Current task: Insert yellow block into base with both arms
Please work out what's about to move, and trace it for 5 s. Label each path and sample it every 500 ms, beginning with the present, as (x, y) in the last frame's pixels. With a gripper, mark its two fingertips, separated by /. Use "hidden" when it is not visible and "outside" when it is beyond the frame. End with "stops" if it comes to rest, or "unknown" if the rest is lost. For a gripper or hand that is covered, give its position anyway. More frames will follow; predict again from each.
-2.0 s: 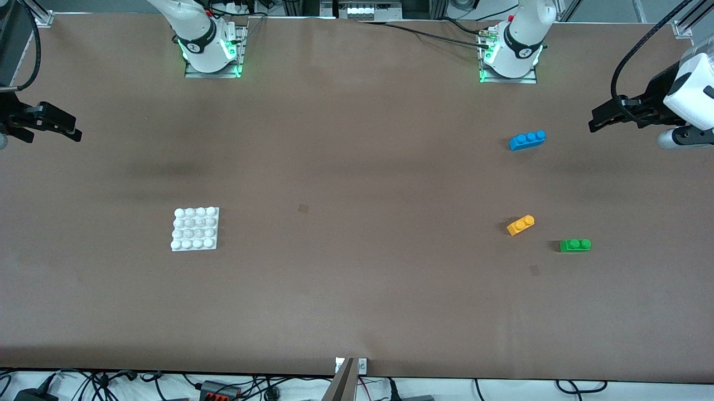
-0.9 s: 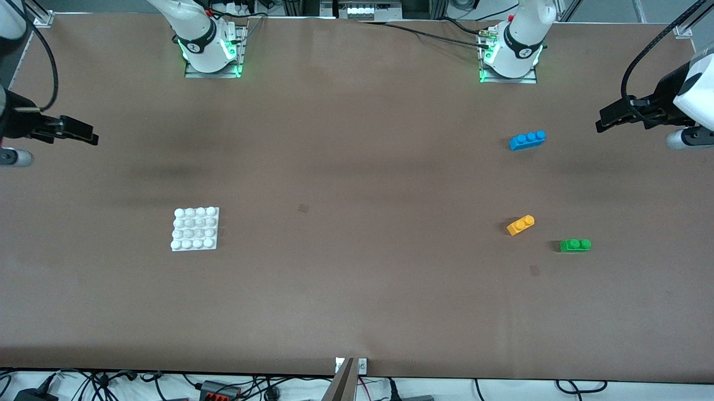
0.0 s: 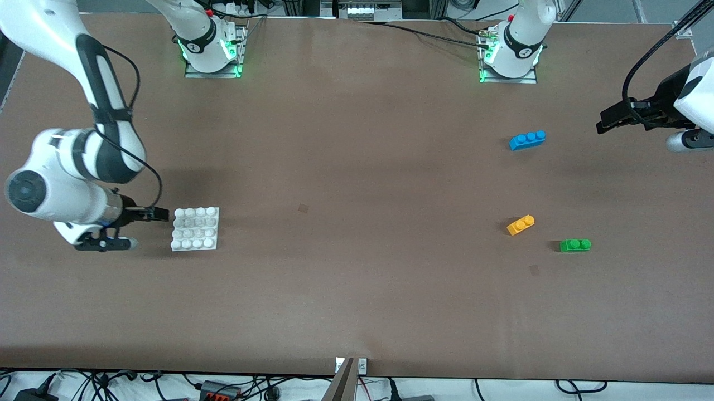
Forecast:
white studded base: (195, 228) (196, 228) (197, 228) (197, 228) (198, 228) (219, 227) (275, 221) (321, 218) (339, 217) stops
robot's left gripper: (599, 130)/(642, 127) (599, 130)/(642, 127) (599, 130)/(642, 127) (593, 132)/(637, 129) (574, 140)/(615, 139) (554, 160)/(591, 172) (538, 169)/(567, 194) (526, 186)/(546, 214) (522, 204)/(539, 232) (523, 217)/(538, 245) (516, 216)/(530, 242)
robot's right gripper: (133, 217)/(165, 217) (157, 228)/(185, 228) (170, 230)/(193, 229) (174, 230)/(192, 229) (174, 230)/(192, 229) (192, 229)/(209, 228) (253, 224)/(268, 221) (302, 219)/(316, 218) (334, 215)/(345, 215) (343, 217)/(355, 216) (310, 216)/(341, 216)

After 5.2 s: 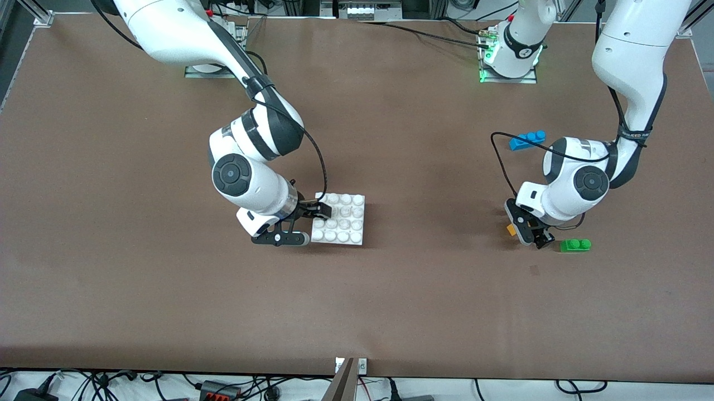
white studded base: (338, 218) (364, 206) (367, 210) (366, 211) stops
yellow block: (520, 225) (520, 225) (520, 225) (520, 224) (520, 223) (520, 223) (520, 223) (520, 224) (498, 216) (460, 203) (422, 190)
robot's left gripper: (516, 215)/(530, 241) (517, 216)/(527, 239) (519, 216)/(527, 234) (520, 218)/(525, 231) (520, 219)/(524, 230) (521, 220)/(525, 230) (523, 220)/(527, 231) (522, 220)/(526, 231) (519, 219)/(522, 230) (490, 212)/(493, 223) (427, 187)/(430, 199)
robot's right gripper: (292, 216)/(323, 216) (338, 203)/(366, 199) (340, 211)/(353, 210) (343, 210)/(354, 209) (338, 214)/(354, 212) (332, 216)/(353, 212) (327, 214)/(355, 214) (324, 215)/(354, 217) (286, 216)/(319, 220) (197, 204)/(233, 207) (80, 169)/(120, 167)

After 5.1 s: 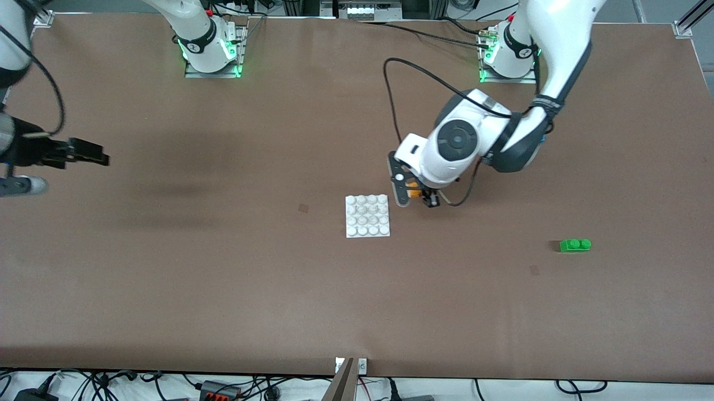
yellow block: (416, 188) (397, 195) (379, 201) (367, 206) stops
robot's left gripper: (418, 183)/(421, 194) (398, 185)/(401, 197) (376, 194)/(379, 205) (365, 198)/(367, 209) (366, 201)/(368, 212) stops
robot's right gripper: (65, 164)/(105, 161) (62, 159)/(102, 153) (59, 144)/(102, 141) (45, 143)/(89, 142) (46, 143)/(89, 142) (47, 143)/(90, 142) (50, 142)/(93, 141) (50, 142)/(93, 140) (51, 142)/(94, 140) stops

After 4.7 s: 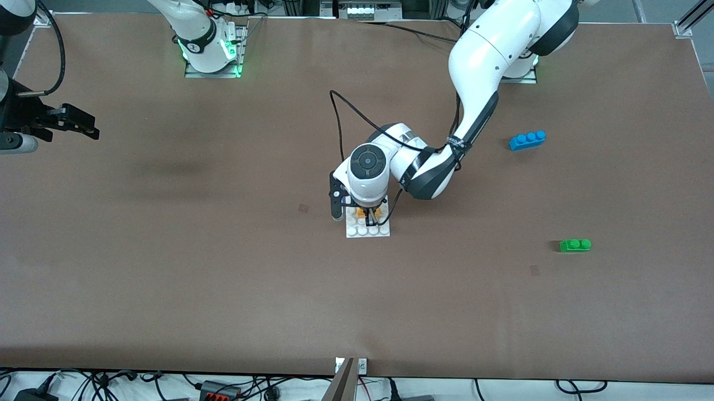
robot's left gripper: (368, 205)/(369, 216) (368, 201)/(369, 212) (368, 201)/(369, 212) (368, 201)/(368, 212) (373, 188)/(375, 217) (390, 189)/(397, 221) (432, 195)/(444, 228) (469, 183)/(485, 216) (521, 175)/(546, 207) (558, 158)/(602, 172) (561, 157)/(605, 157)

